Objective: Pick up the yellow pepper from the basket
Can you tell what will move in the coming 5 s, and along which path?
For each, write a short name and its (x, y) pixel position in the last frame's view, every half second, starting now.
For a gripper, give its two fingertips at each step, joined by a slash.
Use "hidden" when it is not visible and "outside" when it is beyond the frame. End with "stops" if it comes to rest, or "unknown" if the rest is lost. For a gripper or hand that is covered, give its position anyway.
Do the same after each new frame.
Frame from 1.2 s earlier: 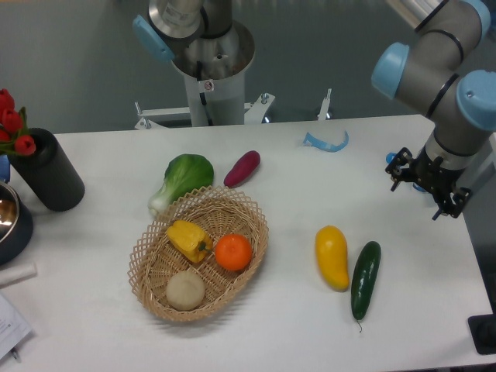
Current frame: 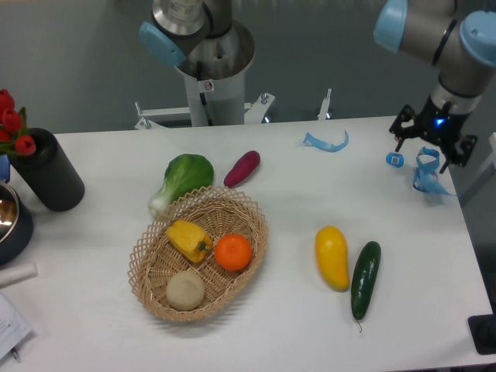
yellow bell pepper: (189, 240) (189, 240) (189, 240) (189, 240) (189, 240) (189, 240) (189, 240) (189, 240) (189, 240) (195, 246) (200, 252)
gripper: (443, 164)/(402, 146) (421, 163)/(378, 150) (362, 186)/(319, 173) (311, 191)/(267, 183) (268, 195)/(227, 204) (237, 207)/(197, 218) (220, 214)/(183, 231) (218, 217)/(182, 237) (222, 226)/(188, 247) (214, 229)/(182, 249) (206, 237)/(190, 246)

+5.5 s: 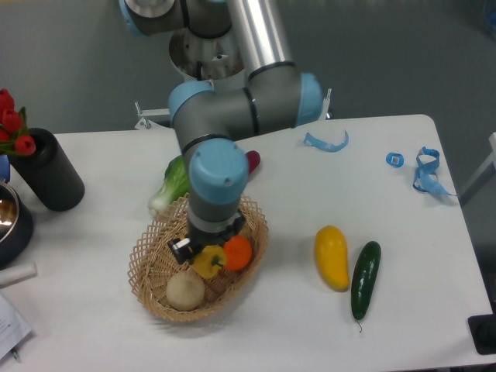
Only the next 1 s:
yellow bell pepper: (205, 258) (285, 239) (329, 229)
gripper: (215, 248)/(201, 256) (287, 237)/(272, 245) (367, 208)/(350, 212)

